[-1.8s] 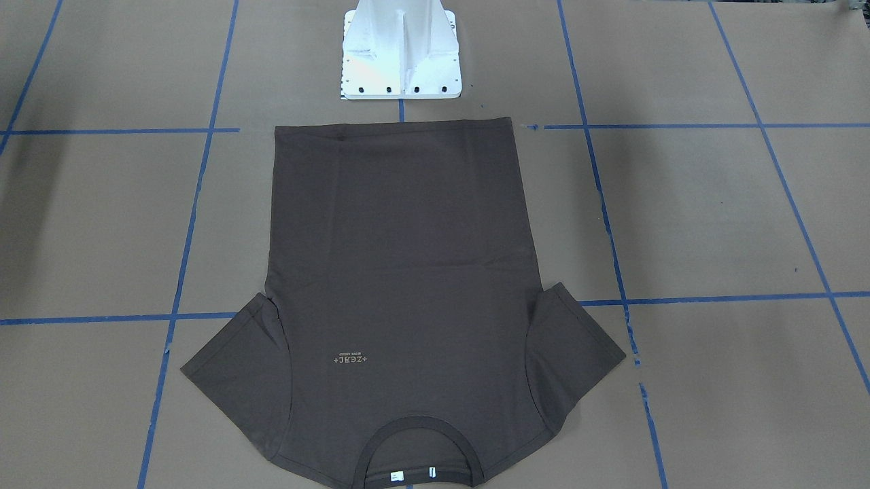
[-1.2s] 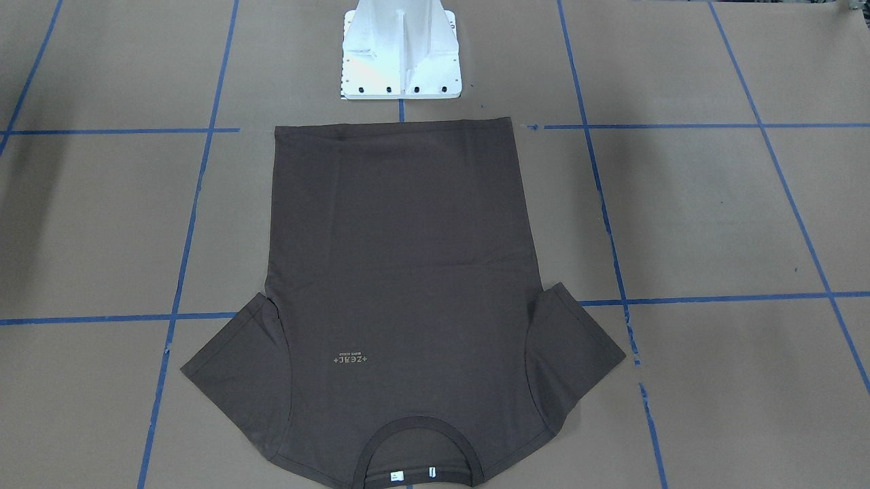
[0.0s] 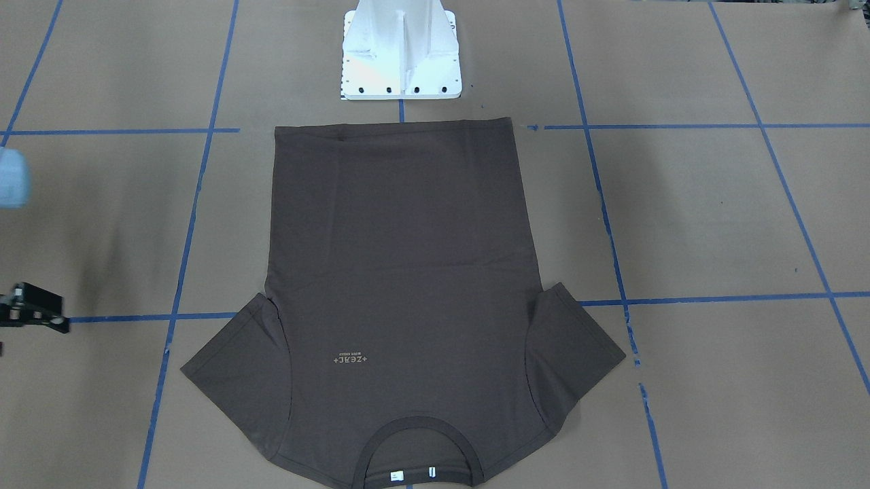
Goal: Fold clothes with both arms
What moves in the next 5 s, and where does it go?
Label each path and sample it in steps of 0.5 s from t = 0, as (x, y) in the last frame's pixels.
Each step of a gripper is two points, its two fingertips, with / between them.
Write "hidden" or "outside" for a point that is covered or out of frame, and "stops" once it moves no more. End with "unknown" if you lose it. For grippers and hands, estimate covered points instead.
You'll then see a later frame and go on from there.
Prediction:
robot's right gripper: (67, 328)/(4, 350) (195, 355)/(137, 372) (209, 360)/(154, 375) (215, 362)/(161, 375) (214, 362)/(166, 373) (209, 366)/(178, 373) (198, 370)/(196, 370) (220, 374)/(218, 375) (283, 364)/(281, 365) (330, 353)/(329, 353) (336, 353)/(335, 354)

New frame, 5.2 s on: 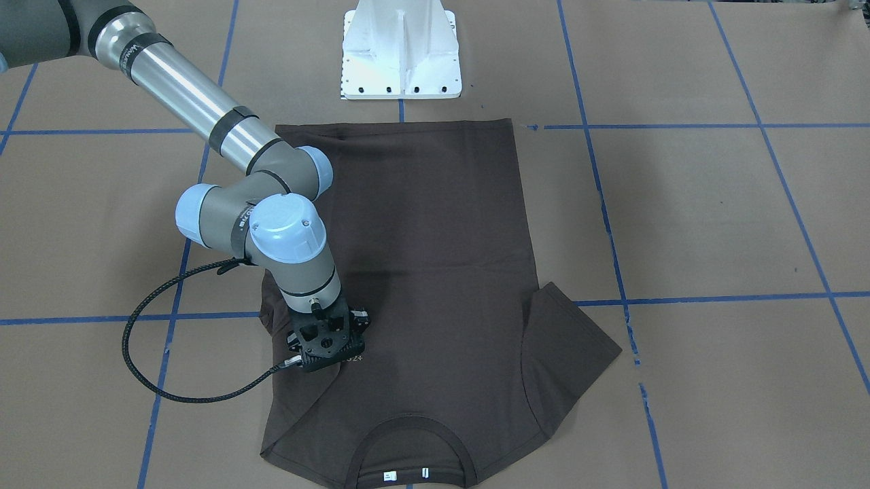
robot's left gripper: outside outside outside outside/(819, 268) (708, 314)/(655, 308) (642, 355)/(591, 352) (639, 368)/(593, 368) (641, 365)/(596, 366) (636, 360)/(593, 362) (630, 356)/(590, 358) (628, 355)/(592, 357)
robot's right gripper: (341, 355)/(339, 356) (351, 362)/(350, 362) (365, 359)/(341, 368) (372, 345)/(319, 359) (288, 310)/(228, 316) (225, 285)/(162, 289) (232, 280)/(170, 285) (237, 278)/(176, 283) stops

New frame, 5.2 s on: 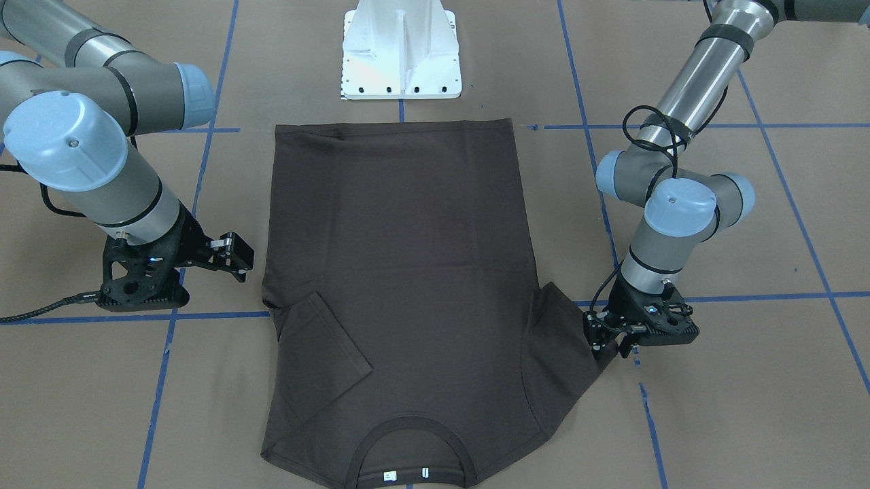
dark brown T-shirt: (417, 310) (417, 310) (416, 310) (413, 309) (407, 307) (405, 305) stops
robot's left gripper: (623, 356)/(593, 357) (615, 353)/(602, 353) (613, 351)/(601, 352) (602, 349)/(600, 349) (565, 326)/(563, 326) (479, 351)/(477, 351) (459, 361)/(458, 361) (459, 341)/(427, 345) (515, 274)/(468, 274) (556, 213)/(506, 207) (556, 205)/(507, 198)
robot's right gripper: (242, 277)/(181, 282) (241, 277)/(180, 282) (240, 277)/(180, 281) (239, 278)/(178, 282) (237, 279)/(176, 282) (236, 279)/(176, 282) (237, 280)/(178, 283) (238, 277)/(179, 281) (260, 243)/(207, 245) (282, 158)/(237, 156) (314, 135)/(273, 131)

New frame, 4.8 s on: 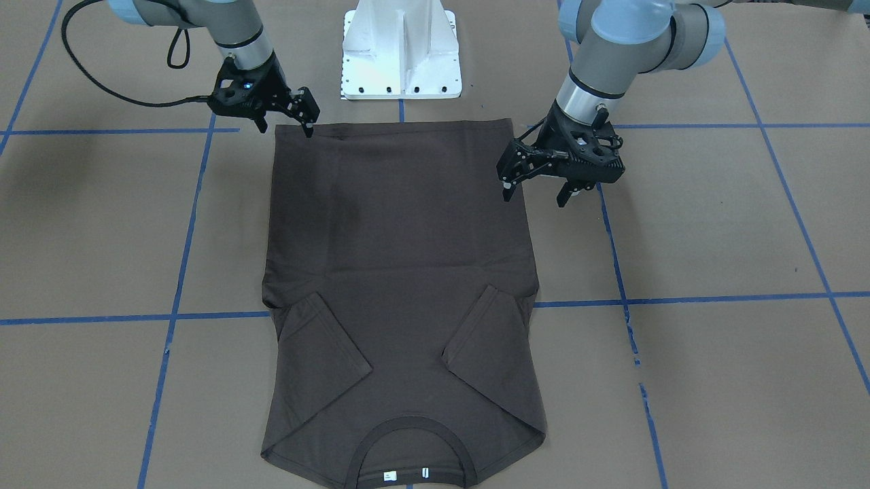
robot's right gripper: (309, 136)/(267, 132) (313, 137)/(272, 132) (304, 138)/(263, 132) (300, 141)/(260, 133) (297, 139)/(267, 133) (283, 136)/(283, 136) (282, 135)/(282, 135) (285, 124)/(285, 124) (290, 132)/(269, 129) (285, 135)/(246, 130) (297, 131)/(258, 124)

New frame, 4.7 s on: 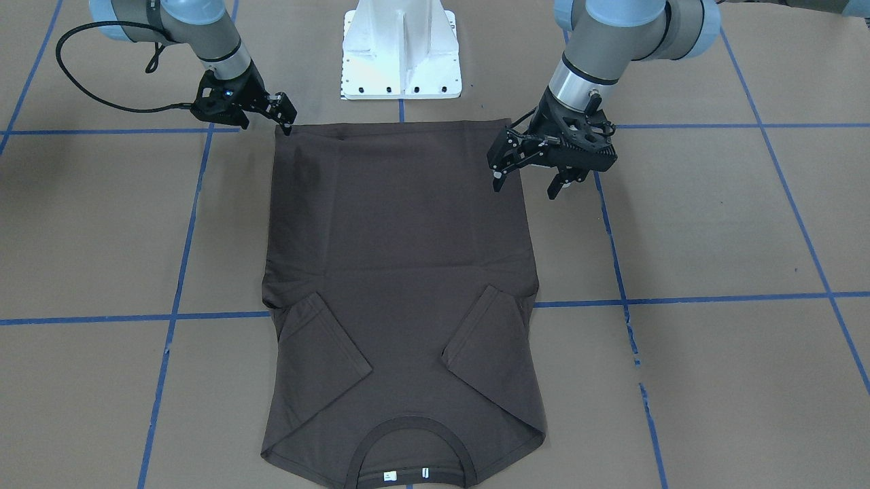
robot's left gripper: (547, 198)/(497, 190) (548, 198)/(498, 190) (548, 198)/(498, 190) (548, 198)/(498, 190) (548, 197)/(497, 190) (548, 197)/(497, 190) (544, 194)/(494, 186) (515, 143)/(473, 144) (506, 107)/(471, 116) (515, 108)/(482, 120) (520, 114)/(487, 126)
robot's right gripper: (288, 134)/(249, 128) (299, 131)/(259, 123) (299, 132)/(260, 124) (294, 132)/(268, 127) (283, 130)/(281, 130) (283, 130)/(282, 129) (288, 127)/(287, 126) stops

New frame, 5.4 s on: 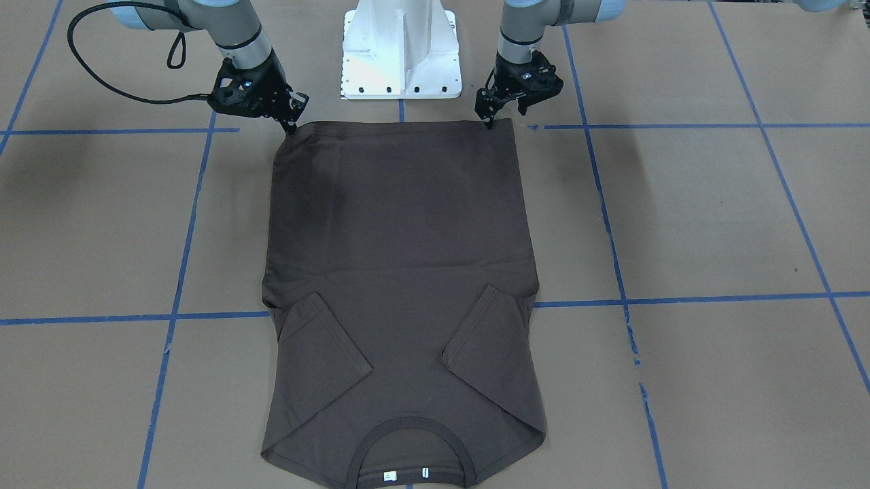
dark brown T-shirt: (401, 303) (401, 303) (401, 303) (401, 303) (401, 297) (398, 268) (398, 247) (399, 237) (400, 248) (401, 271) (402, 286)
robot's left gripper: (520, 116)/(488, 128) (518, 118)/(491, 129) (509, 124)/(499, 128) (503, 125)/(502, 125) (501, 116)/(501, 117) (502, 91)/(502, 91) (500, 53)/(500, 54) (502, 60)/(501, 60) (528, 116)/(527, 116) (539, 178)/(538, 178) (561, 240)/(560, 241)
robot's right gripper: (292, 132)/(291, 132) (291, 133)/(290, 133) (291, 134)/(290, 133) (290, 134)/(289, 134) (291, 120)/(290, 119) (290, 73)/(289, 73) (281, 49)/(280, 49) (277, 64)/(276, 64) (272, 116)/(271, 116) (260, 184)/(259, 184) (249, 246)/(247, 245)

